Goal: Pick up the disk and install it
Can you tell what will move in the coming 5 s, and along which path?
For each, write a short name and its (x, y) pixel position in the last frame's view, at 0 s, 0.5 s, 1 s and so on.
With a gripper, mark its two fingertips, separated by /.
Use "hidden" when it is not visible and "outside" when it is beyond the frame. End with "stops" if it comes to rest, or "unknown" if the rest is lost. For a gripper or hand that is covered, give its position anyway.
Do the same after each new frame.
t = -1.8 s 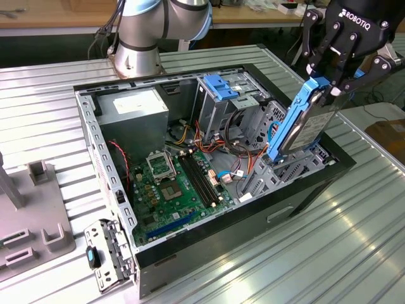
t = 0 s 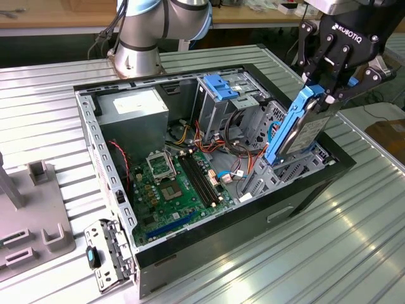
hard disk in blue caddy: (309, 122) (309, 123) (308, 125) (306, 128) (302, 133) (298, 139) (295, 143) (292, 147) (290, 151) (288, 154) (285, 156)
black Robotiq gripper: (315, 103)/(320, 111) (313, 105)/(319, 114) (312, 107)/(318, 115) (310, 111)/(315, 119) (306, 116)/(312, 124) (302, 123)/(307, 131) (298, 129)/(303, 136) (295, 134)/(300, 141) (292, 138)/(297, 145) (290, 141)/(295, 148) (287, 144)/(292, 151)

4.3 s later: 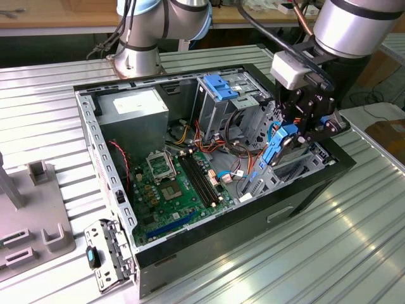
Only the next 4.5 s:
hard disk in blue caddy: (289, 153) (286, 155) (285, 158) (284, 159) (284, 159) (284, 159) (282, 161) (280, 166) (277, 170) (275, 173)
black Robotiq gripper: (290, 140)/(296, 147) (288, 143)/(293, 150) (286, 146)/(291, 153) (285, 148)/(290, 155) (285, 148)/(290, 155) (285, 148)/(290, 155) (283, 145)/(292, 155) (280, 142)/(296, 157) (277, 138)/(299, 158) (274, 136)/(301, 159)

